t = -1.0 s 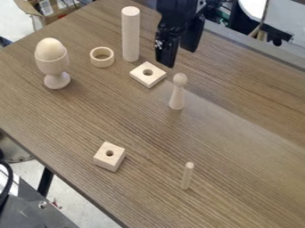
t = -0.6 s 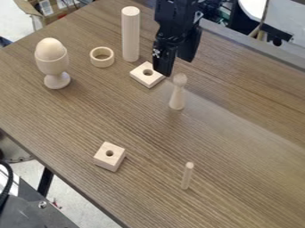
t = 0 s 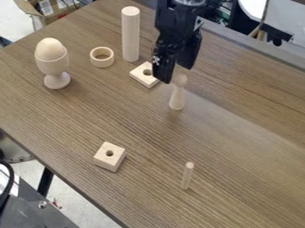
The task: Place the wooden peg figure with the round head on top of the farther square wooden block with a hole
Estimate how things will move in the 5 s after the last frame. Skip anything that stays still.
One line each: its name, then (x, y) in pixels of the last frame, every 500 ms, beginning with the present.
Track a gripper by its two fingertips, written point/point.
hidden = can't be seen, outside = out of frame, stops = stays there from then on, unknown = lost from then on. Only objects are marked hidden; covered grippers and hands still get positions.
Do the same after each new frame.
wooden peg figure with round head: (178, 92) (178, 92) (179, 90) (181, 86) (184, 55) (172, 50) (160, 46) (154, 48) (150, 51) (150, 57) (149, 60)
black robot gripper: (162, 80)/(185, 66) (167, 85)/(189, 71) (172, 84)/(190, 73) (177, 78)/(190, 71) (181, 48)/(193, 42) (168, 43)/(180, 37) (155, 38)/(166, 31) (150, 41)/(161, 35) (145, 44)/(157, 37) (145, 49)/(157, 43) (145, 52)/(157, 45)

